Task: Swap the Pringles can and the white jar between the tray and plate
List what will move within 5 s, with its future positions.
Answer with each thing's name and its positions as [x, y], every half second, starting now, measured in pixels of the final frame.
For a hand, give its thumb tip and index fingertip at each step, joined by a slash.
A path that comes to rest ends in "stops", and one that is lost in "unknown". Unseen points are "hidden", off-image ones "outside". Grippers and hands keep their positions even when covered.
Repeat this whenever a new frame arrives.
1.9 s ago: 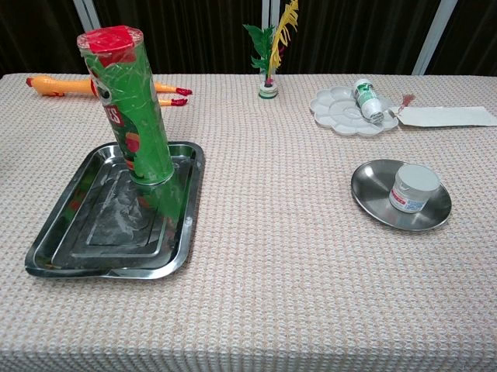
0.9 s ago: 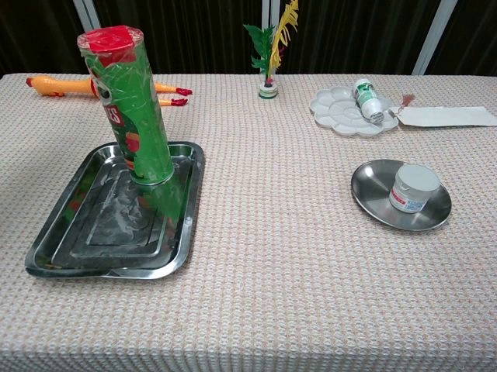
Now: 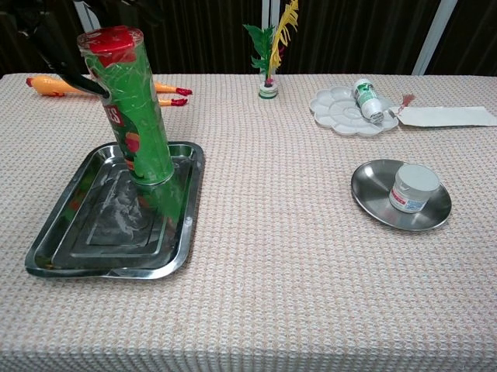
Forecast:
green Pringles can: [132, 107] [133, 106] [203, 76] [274, 98] [274, 103] stops
small white jar: [413, 188] [413, 188] [413, 188] [413, 188] [413, 188] [413, 188] [413, 188] [415, 188] [410, 187] [325, 198] [270, 209]
left robot hand: [108, 95]/[161, 21] [111, 89]/[134, 42] [186, 51]/[209, 6] [266, 79]/[287, 34] [261, 81]/[315, 16] [204, 57]/[252, 0] outside outside outside outside outside
right robot hand: outside outside outside outside outside outside [488, 185]/[454, 125] [443, 198]/[416, 159] [411, 204]/[389, 179] [328, 218]/[302, 193] [271, 234]/[215, 171]

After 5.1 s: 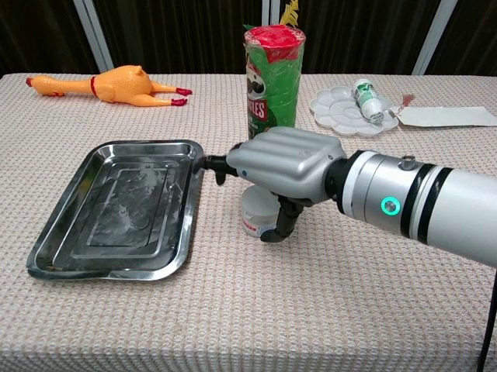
green Pringles can: [273, 103] [273, 103] [273, 103] [269, 101] [334, 55] [432, 88] [429, 132] [437, 133] stops
left robot hand: outside outside outside outside outside outside outside outside [68, 218]/[116, 124] [207, 233]/[275, 158] [230, 234]/[289, 182]
right robot hand: [262, 237]/[198, 164] [238, 88]/[208, 27] [283, 91]/[242, 5] [279, 87]/[249, 29] [351, 24]/[326, 7] [459, 74]/[436, 19] [448, 123]/[419, 60] [485, 109]/[470, 39] outside outside outside

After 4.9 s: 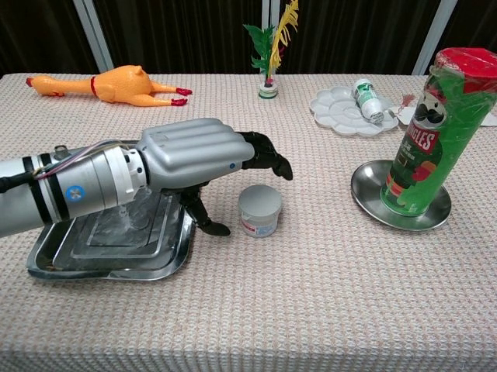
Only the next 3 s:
small white jar: [260, 211] [260, 211] [253, 212] [235, 174] [173, 175] [136, 175] [136, 175]
left robot hand: [229, 232]/[290, 178] [235, 243]/[287, 199] [248, 232]/[280, 208] [233, 195]/[262, 167] [168, 192]/[200, 156] [85, 179]/[114, 121] [17, 164]/[43, 79]

